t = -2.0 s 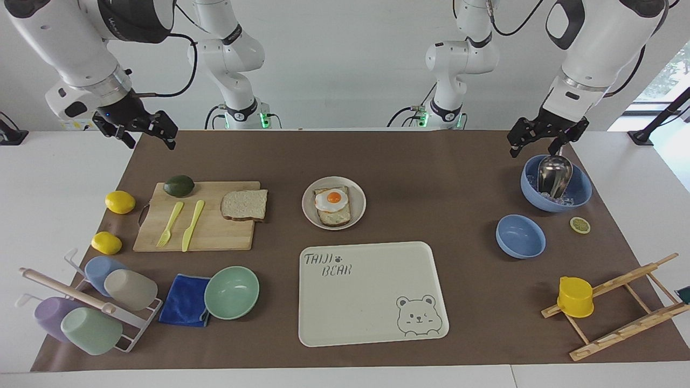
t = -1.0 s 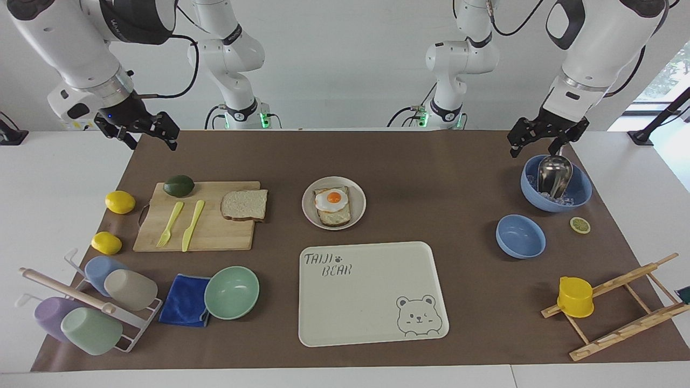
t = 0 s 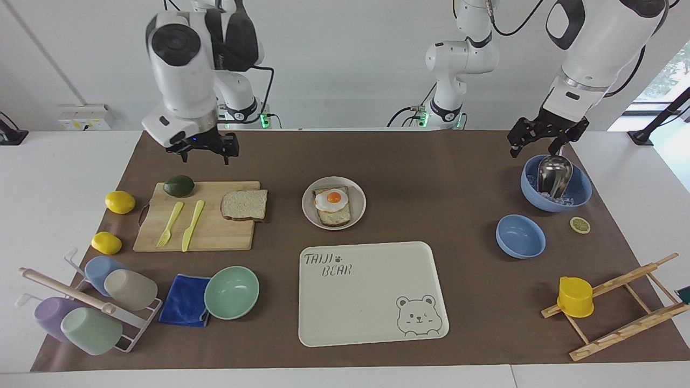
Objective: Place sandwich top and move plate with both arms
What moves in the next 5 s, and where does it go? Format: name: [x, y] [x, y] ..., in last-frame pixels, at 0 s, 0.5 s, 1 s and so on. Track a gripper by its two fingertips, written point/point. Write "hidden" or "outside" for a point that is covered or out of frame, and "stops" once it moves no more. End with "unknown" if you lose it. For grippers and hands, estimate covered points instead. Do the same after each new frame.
plain bread slice: [245, 205] [245, 205] [245, 205] [244, 205] [240, 205] [255, 201] [294, 193] [322, 191] [326, 195] stops
robot's left gripper: [516, 155]/[551, 152] [516, 155]/[551, 152] [516, 155]/[551, 152] [516, 155]/[551, 152] [516, 155]/[551, 152] [516, 155]/[551, 152] [518, 154]/[553, 151] [530, 154]/[564, 149] stops
robot's right gripper: [225, 178]/[260, 184] [255, 197]/[283, 206] [254, 203]/[280, 211] [246, 199]/[269, 207] [253, 203]/[260, 205] [258, 200]/[261, 201] [312, 183]/[314, 183] [337, 182]/[339, 182] [337, 188]/[339, 189] [345, 191]/[348, 191] [335, 191]/[357, 194]

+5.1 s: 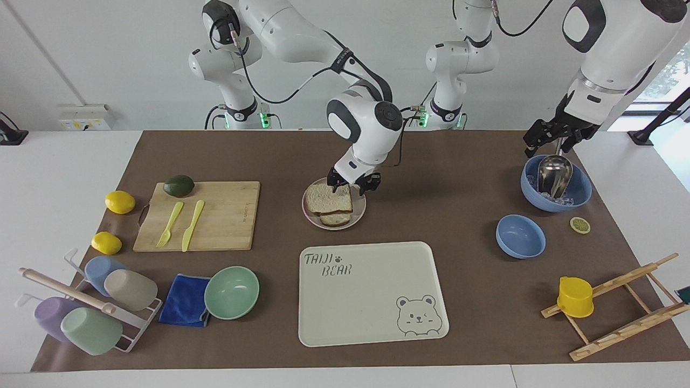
plain bread slice: [329, 198] [329, 196] [329, 196] [329, 196] [329, 196] [329, 196] [329, 196] [326, 197] [330, 203] [354, 220] [371, 257]
round white plate: [333, 203] [333, 203] [333, 203] [333, 203] [333, 203] [333, 203] [333, 203] [331, 203] [338, 207] [361, 222] [377, 256]
toast with fried egg: [333, 206] [333, 206] [333, 206] [333, 206] [333, 206] [333, 206] [333, 206] [331, 206] [336, 212] [360, 229] [378, 265]
robot's left gripper: [531, 154]/[565, 149] [521, 164]/[553, 160] [461, 184]/[489, 184] [387, 194]/[414, 196] [360, 201]/[386, 202] [356, 202]/[381, 203] [353, 200]/[368, 200] [358, 200]/[360, 200] [362, 201]/[363, 201] [393, 209]/[395, 209] [405, 237]/[407, 237]
robot's right gripper: [334, 191]/[359, 193] [296, 190]/[328, 195] [206, 158]/[242, 163] [164, 138]/[202, 140] [152, 141]/[190, 142] [127, 143]/[166, 144] stops

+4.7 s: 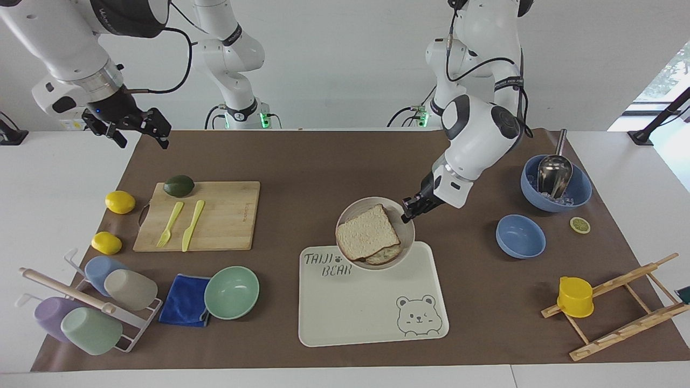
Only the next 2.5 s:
plain bread slice: [368, 233] [374, 277] [376, 291] [378, 300] stops
round white plate: [375, 233] [379, 276] [381, 290] [383, 300] stops
toast with fried egg: [375, 241] [380, 285] [382, 298] [384, 306] stops
robot's left gripper: [405, 220]/[406, 220] [407, 258]/[409, 257] [409, 278]/[410, 278] [405, 278]/[419, 270] [454, 259]/[476, 246] [500, 208]/[527, 200]

